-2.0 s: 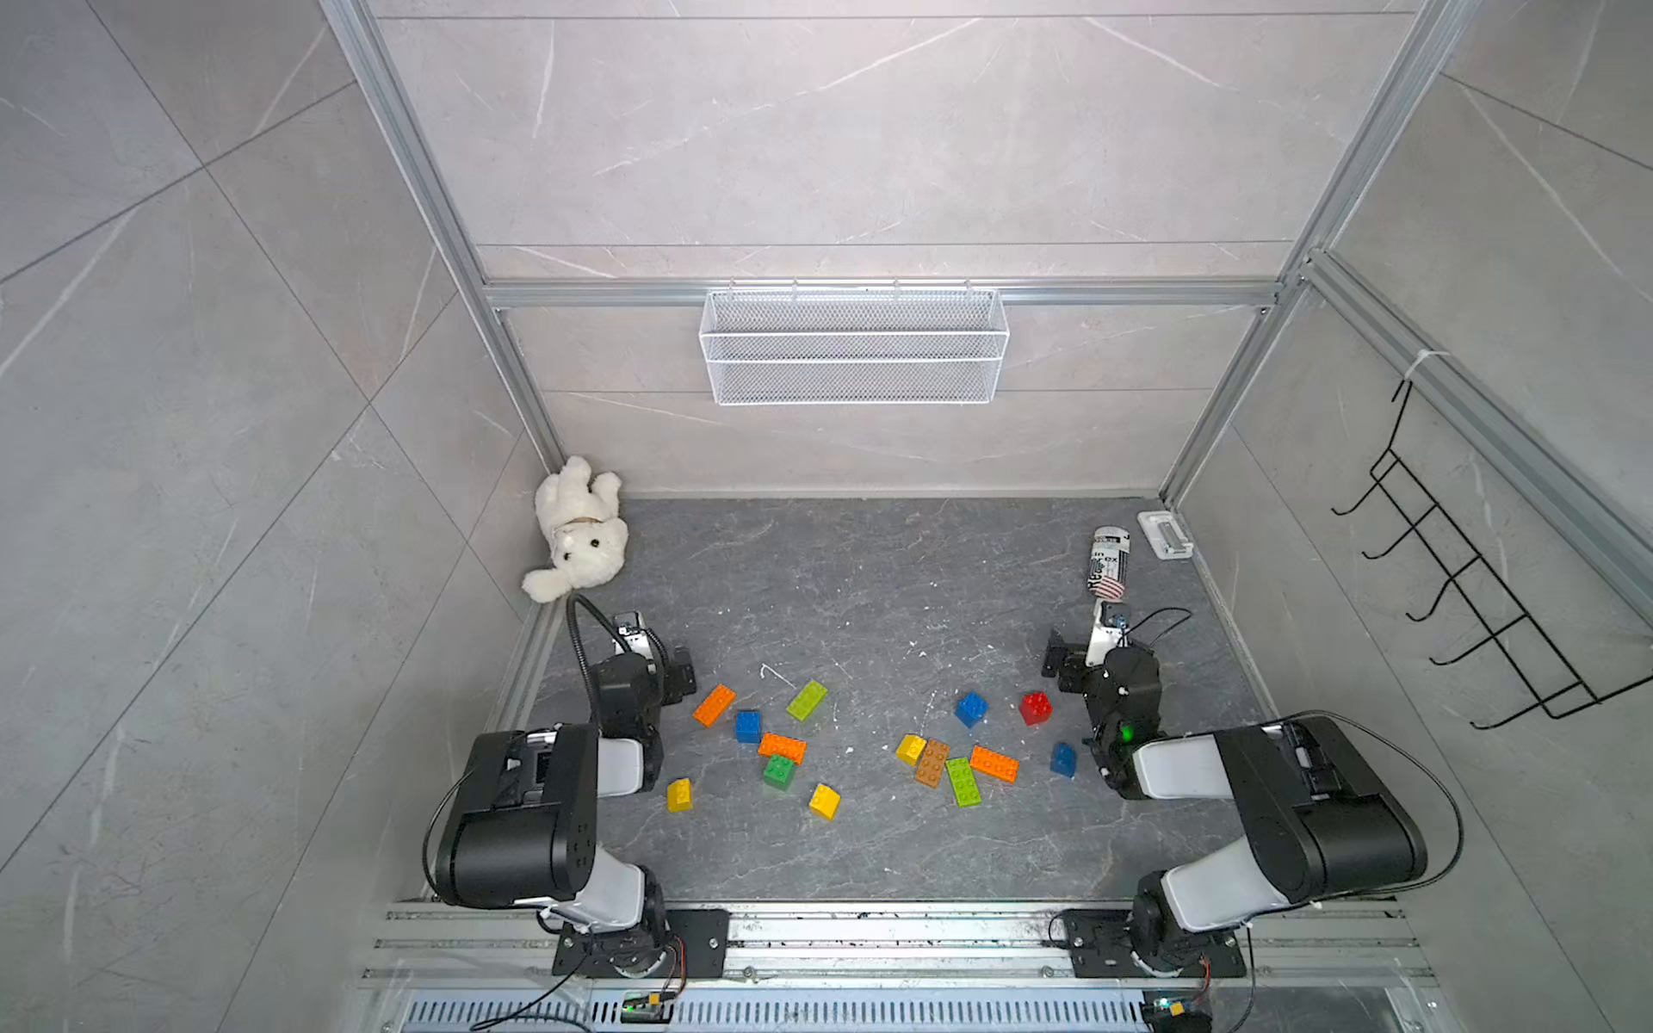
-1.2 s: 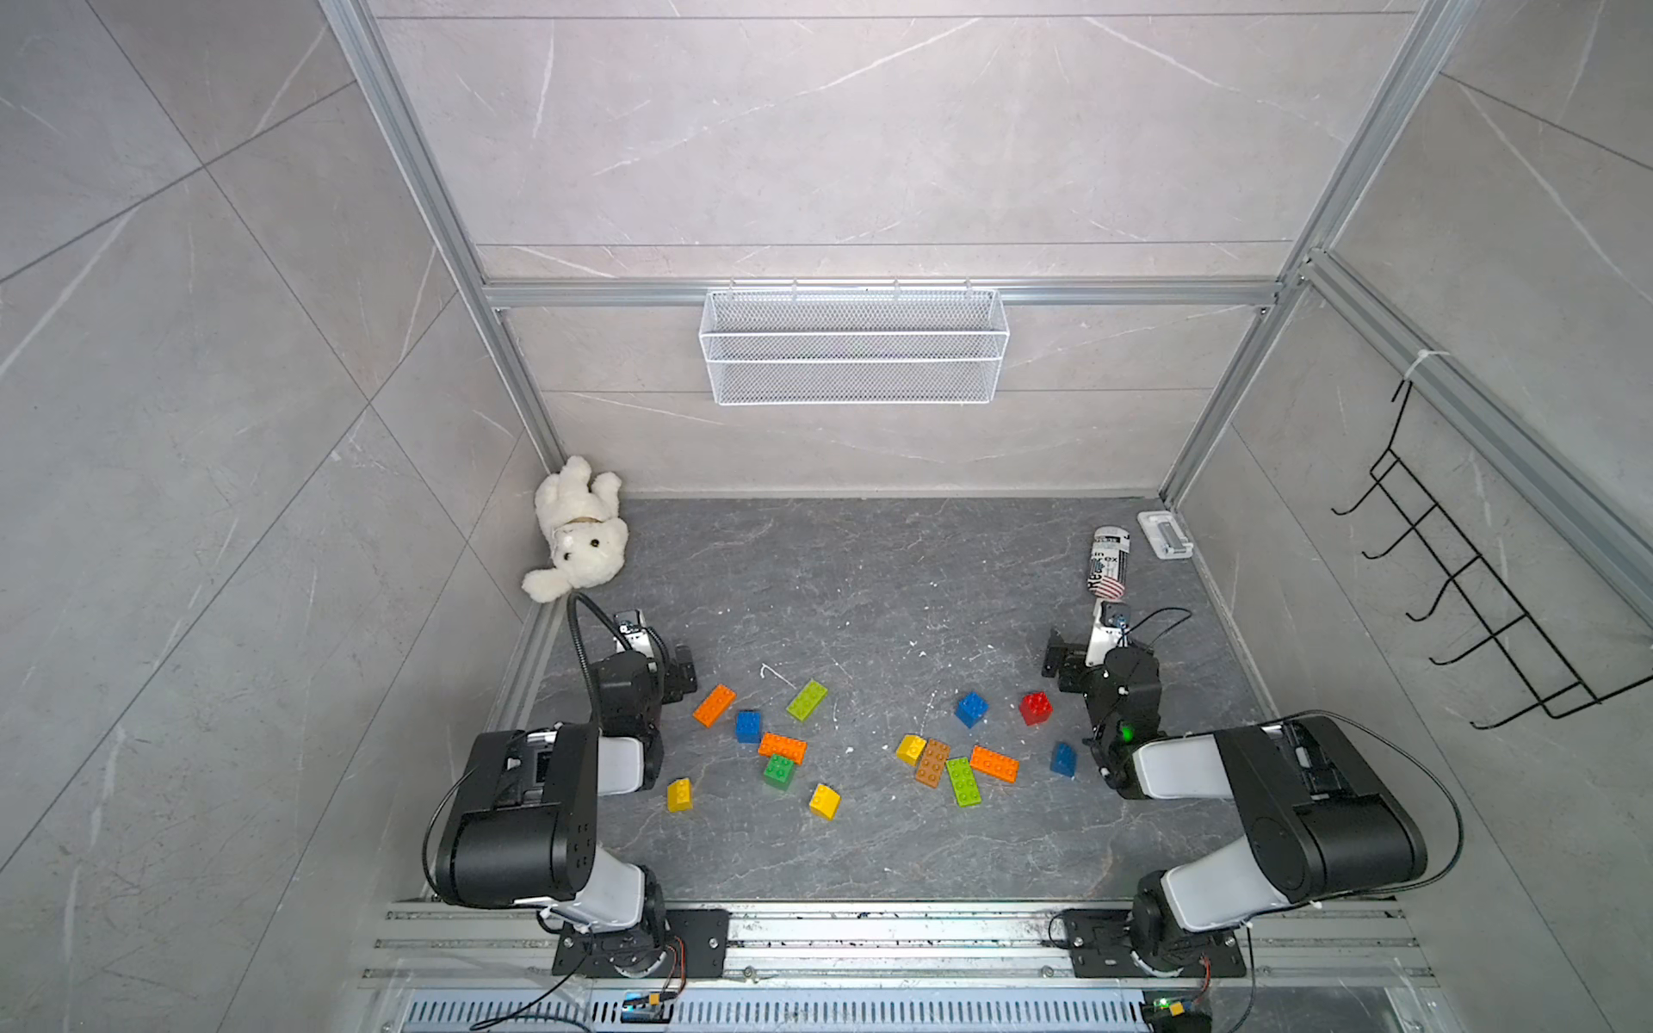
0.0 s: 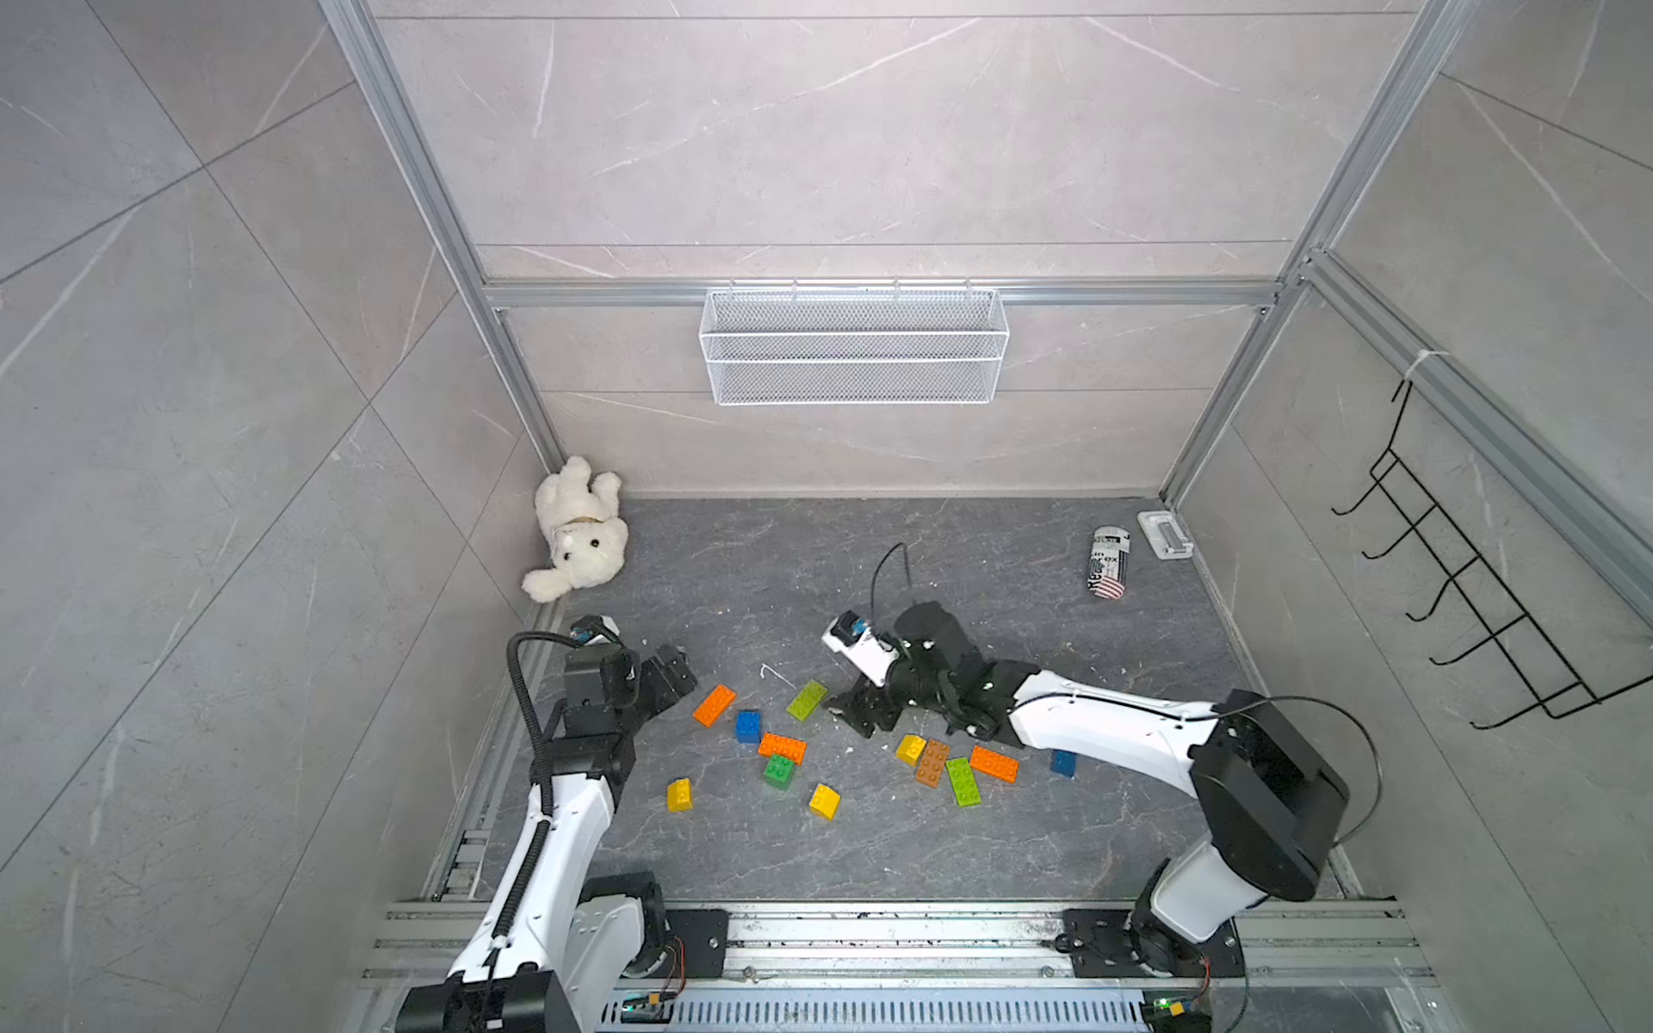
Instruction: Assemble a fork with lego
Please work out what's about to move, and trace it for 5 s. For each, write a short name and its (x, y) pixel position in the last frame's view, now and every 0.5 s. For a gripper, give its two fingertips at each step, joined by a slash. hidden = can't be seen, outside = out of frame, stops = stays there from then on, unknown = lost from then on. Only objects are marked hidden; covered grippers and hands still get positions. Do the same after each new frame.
robot's right gripper: (822, 704)/(849, 659) (745, 735)/(755, 690) (732, 744)/(735, 714) (739, 745)/(742, 714) (745, 741)/(748, 719) (759, 696)/(760, 676) (760, 710)/(759, 689) (761, 716)/(762, 678) (801, 703)/(804, 665) (809, 720)/(811, 685) (815, 744)/(819, 710)

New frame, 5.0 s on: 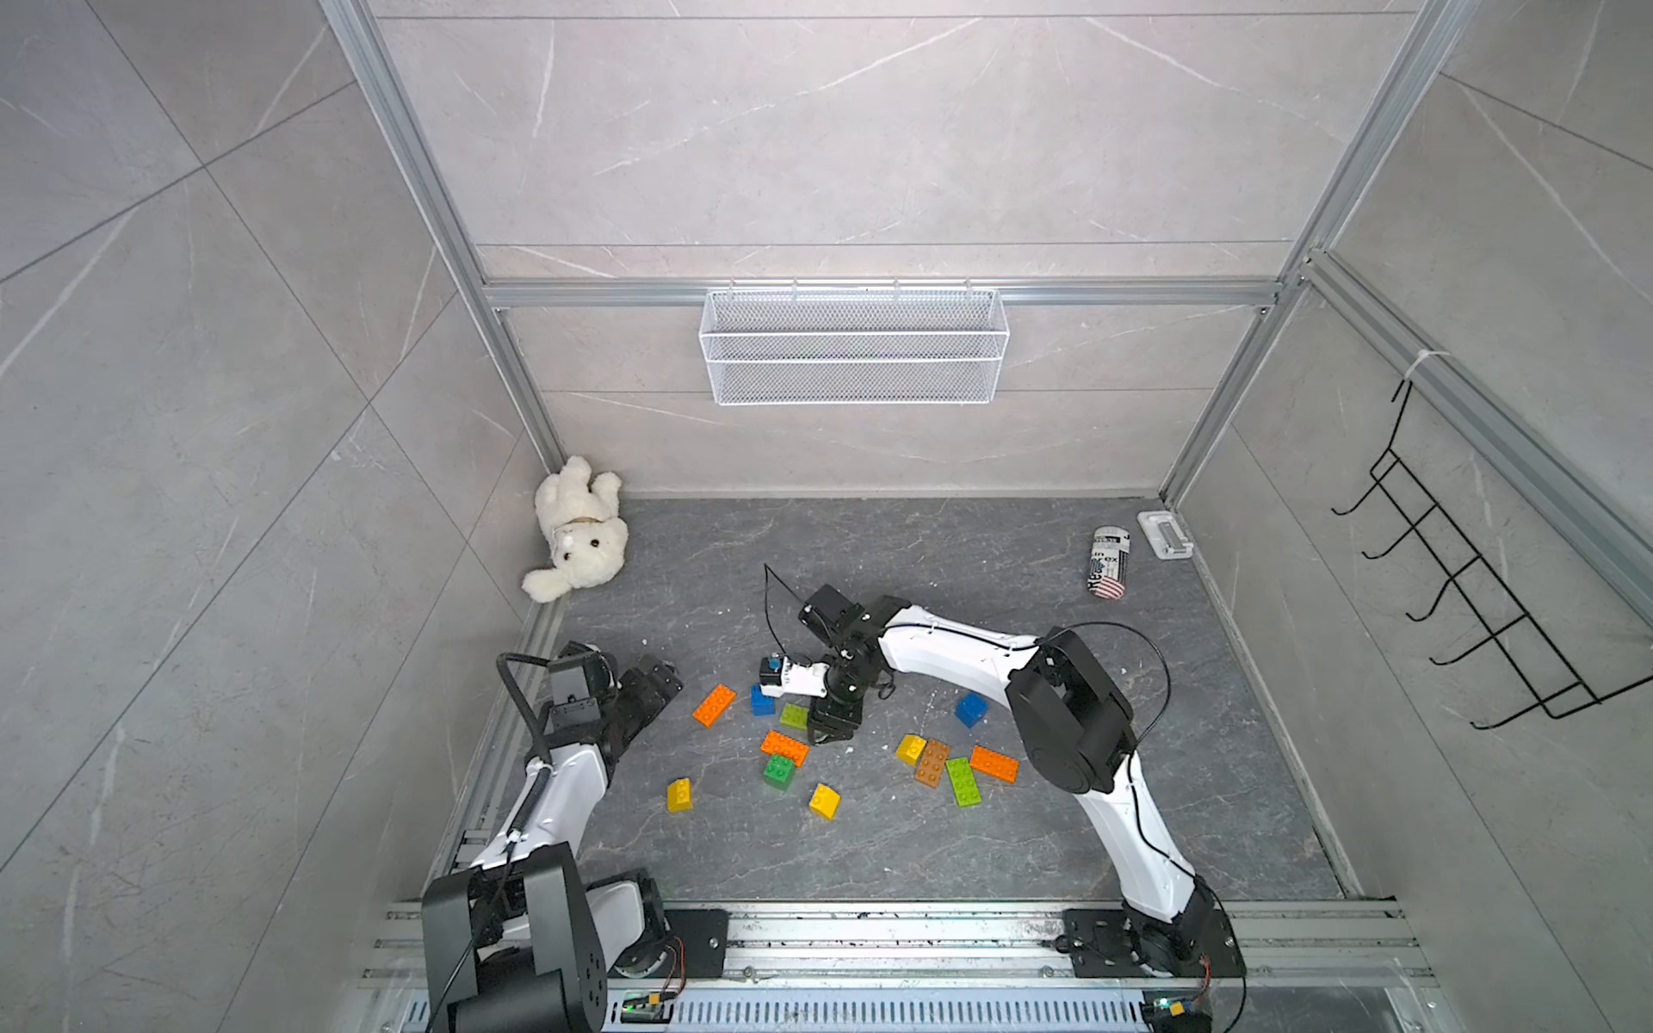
long lime green lego brick: (803, 715) (801, 713) (803, 713) (784, 692) (754, 674) (760, 690) (761, 690) (759, 690) (758, 689) (767, 686) (775, 683)
robot's right gripper: (813, 743)/(817, 708) (798, 725)/(804, 702) (804, 724)/(808, 706) (781, 689)/(781, 670) (756, 692)/(756, 673) (761, 698)/(760, 680) (764, 698)/(763, 680) (759, 701)/(759, 682) (760, 700)/(761, 681) (761, 700)/(762, 681) (777, 686)/(779, 669)

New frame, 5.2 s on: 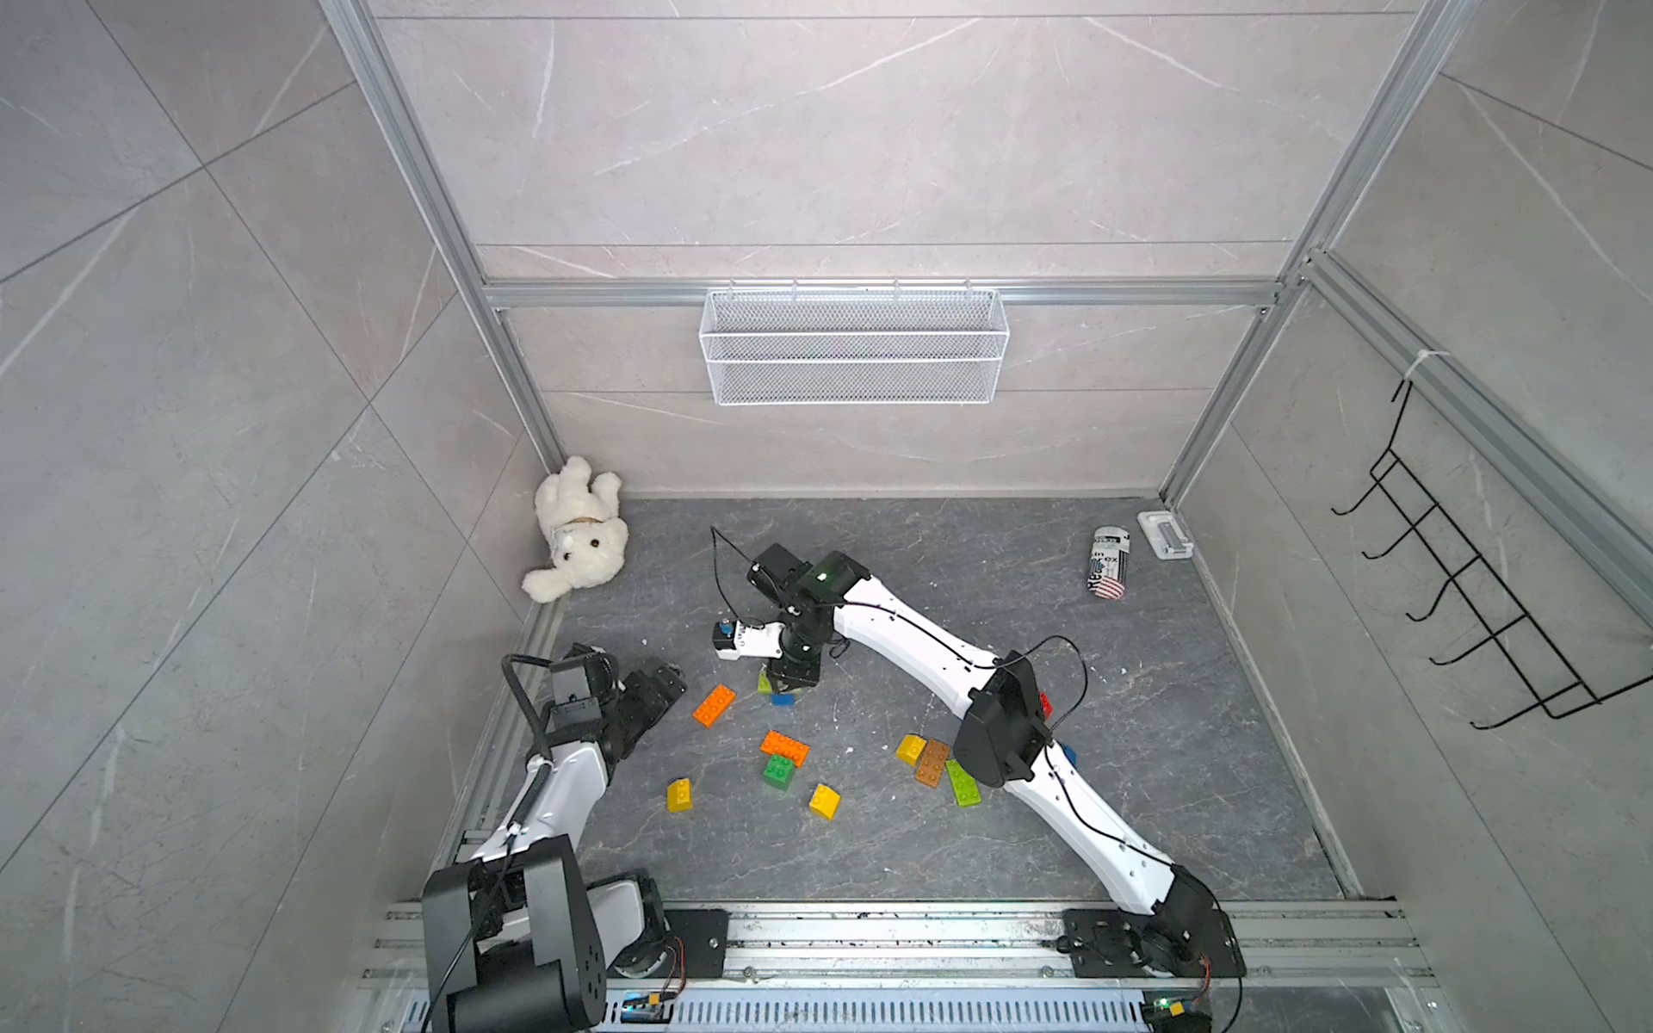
long orange lego brick: (783, 746) (783, 746) (783, 746) (783, 746) hidden hidden hidden hidden hidden (832, 741) (832, 741)
robot's right gripper: (779, 689)/(781, 671) (779, 705)/(782, 678) (793, 692)/(800, 658) (781, 747)/(789, 726) (775, 745)/(785, 725) (764, 754)/(777, 728) (767, 751)/(774, 735) (808, 741)/(813, 723) stops

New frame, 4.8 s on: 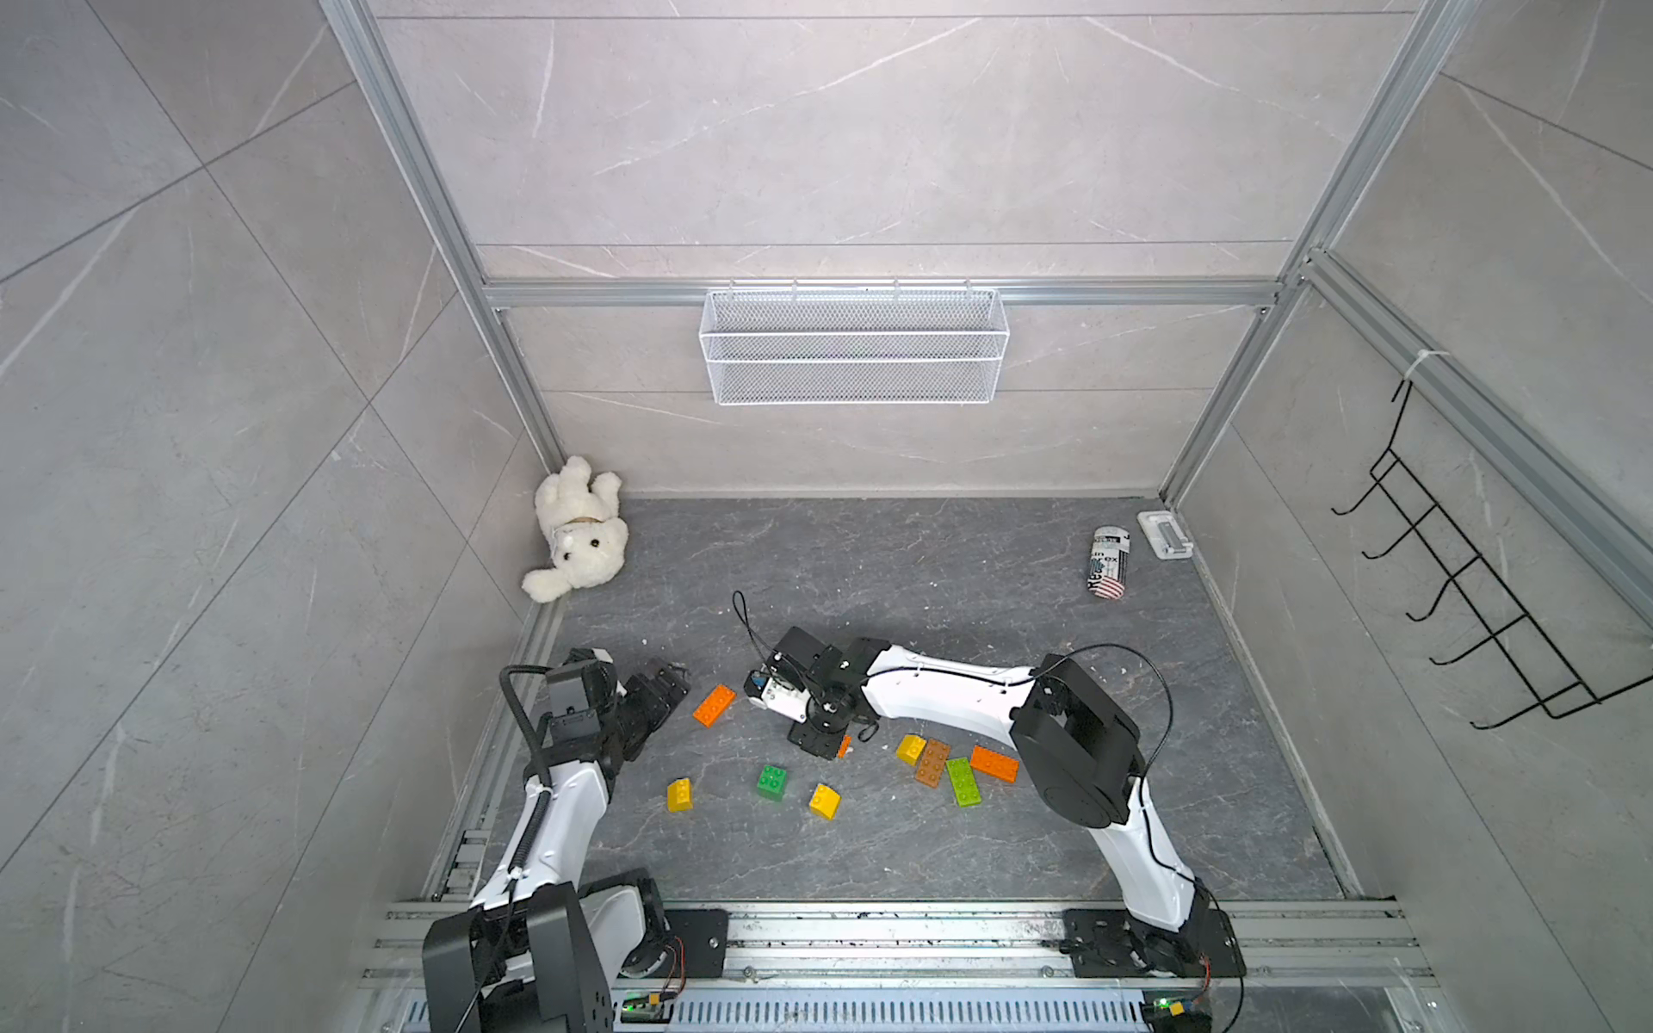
long orange lego brick: (832, 741) (832, 741) (832, 741) hidden hidden hidden (806, 677) stops
robot's right gripper: (805, 746)/(815, 719) (805, 747)/(816, 721) (807, 746)/(815, 726) (804, 710)/(808, 689) (774, 679)/(777, 659) (785, 688)/(787, 668) stops

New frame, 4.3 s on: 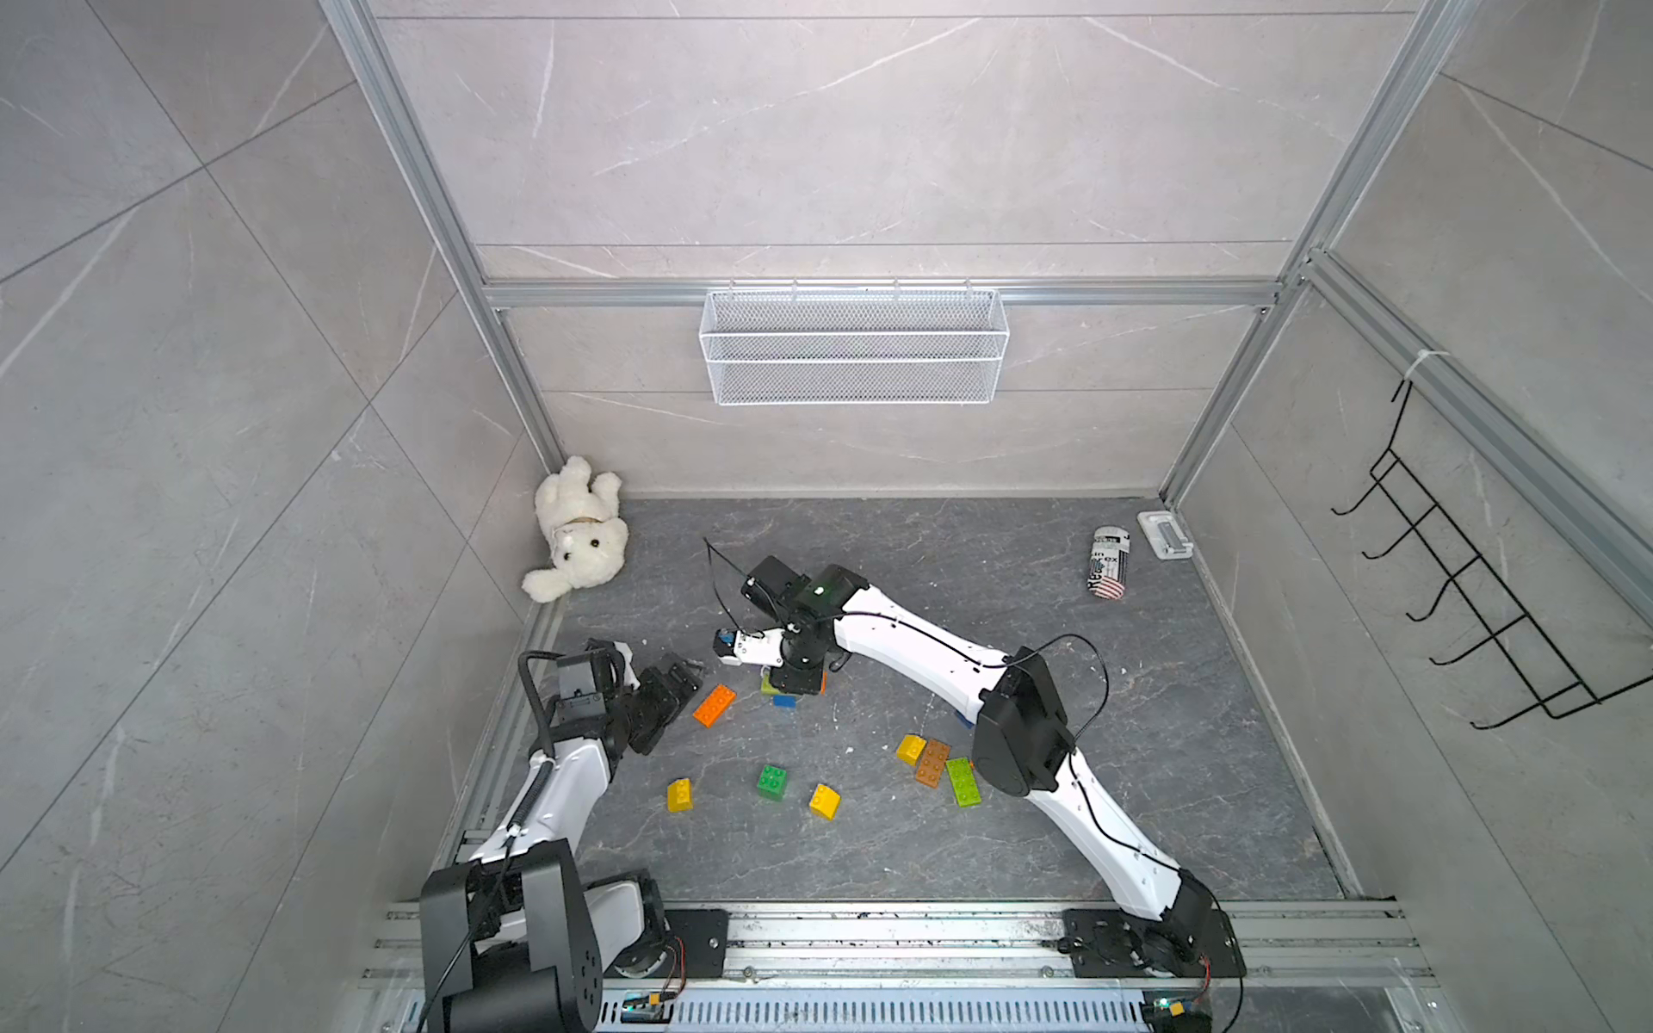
long orange lego brick: (806, 682) (804, 682) (802, 682) (801, 682) (802, 682) (803, 682) hidden (868, 677) stops
robot's right gripper: (786, 691)/(788, 671) (784, 692)/(787, 674) (785, 693)/(786, 673) (782, 690)/(786, 671) (781, 689)/(784, 669) (780, 690)/(784, 671) (778, 675)/(782, 656) (851, 675)/(858, 657) stops

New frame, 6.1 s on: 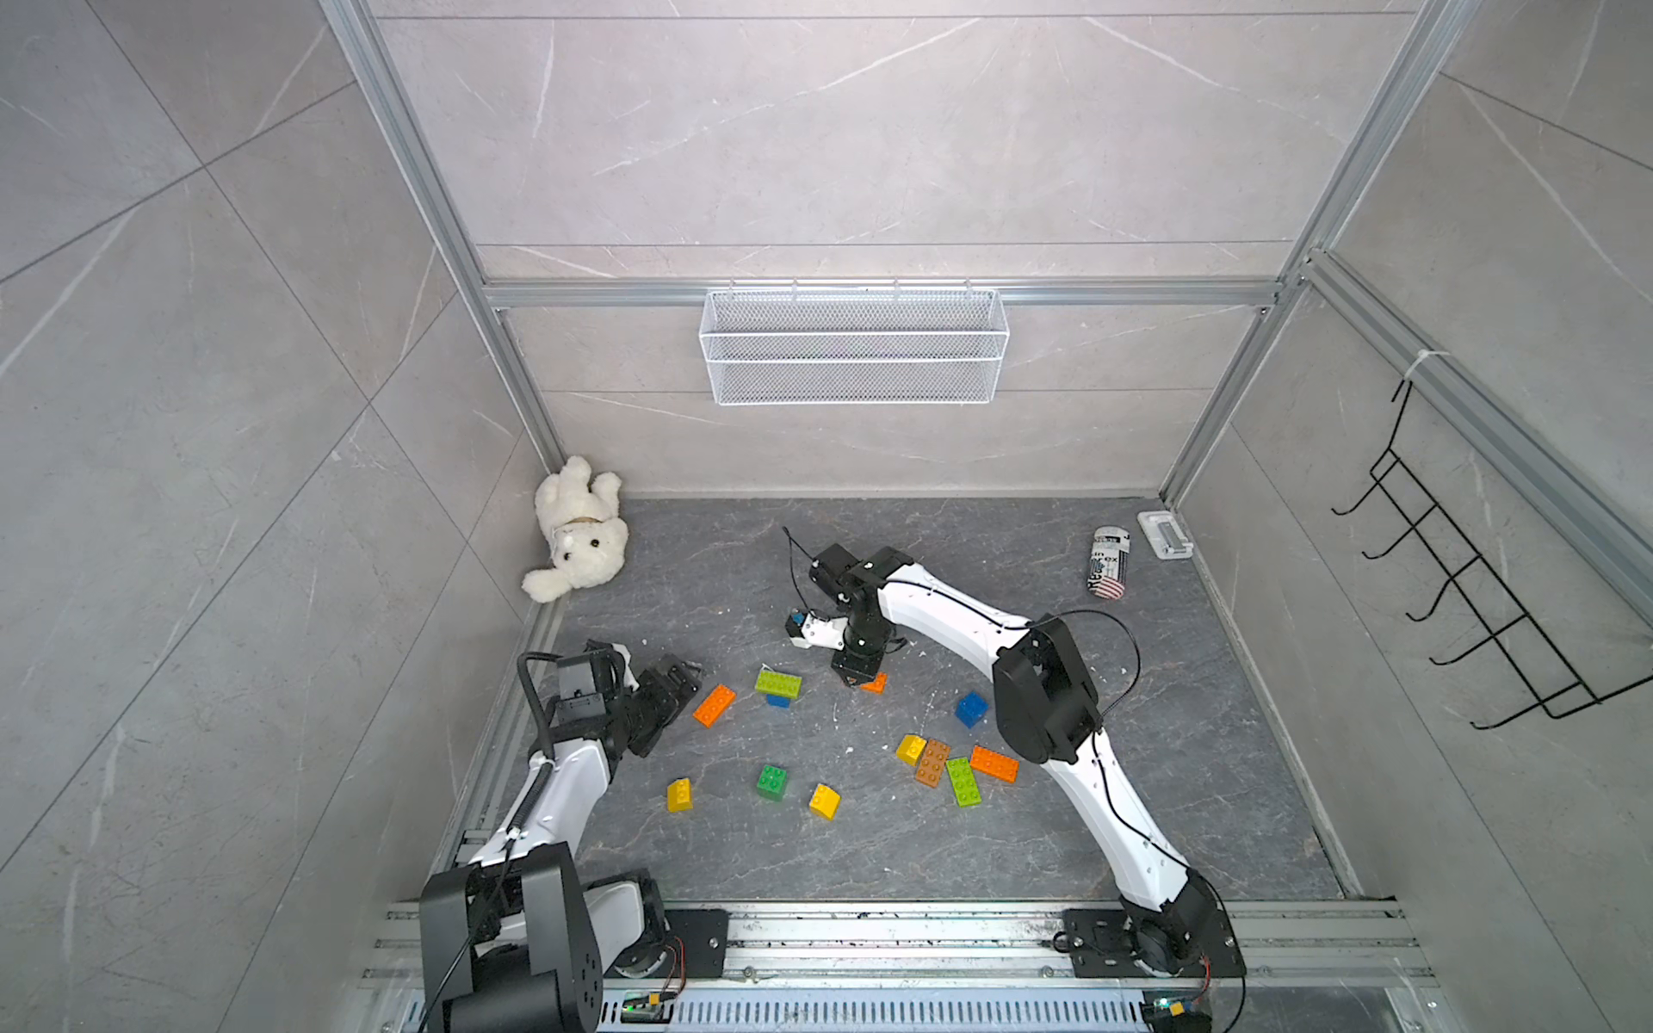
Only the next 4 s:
long orange lego brick: (868, 679) (830, 667) (808, 682) (804, 684) (820, 674) (814, 665) (814, 674) (821, 685) (829, 690)
robot's left gripper: (668, 715)/(703, 671) (668, 715)/(703, 671) (667, 711)/(702, 667) (668, 711)/(703, 668) (717, 701)/(738, 670) (754, 690)/(772, 667) (766, 689)/(778, 673) (781, 691)/(790, 680) (790, 690)/(802, 676)
robot's right gripper: (851, 683)/(857, 666) (809, 669)/(813, 651) (791, 686)/(795, 667) (786, 689)/(790, 671) (797, 677)/(802, 659) (795, 662)/(802, 644) (796, 673)/(802, 656) (801, 686)/(806, 670) (815, 694)/(818, 677)

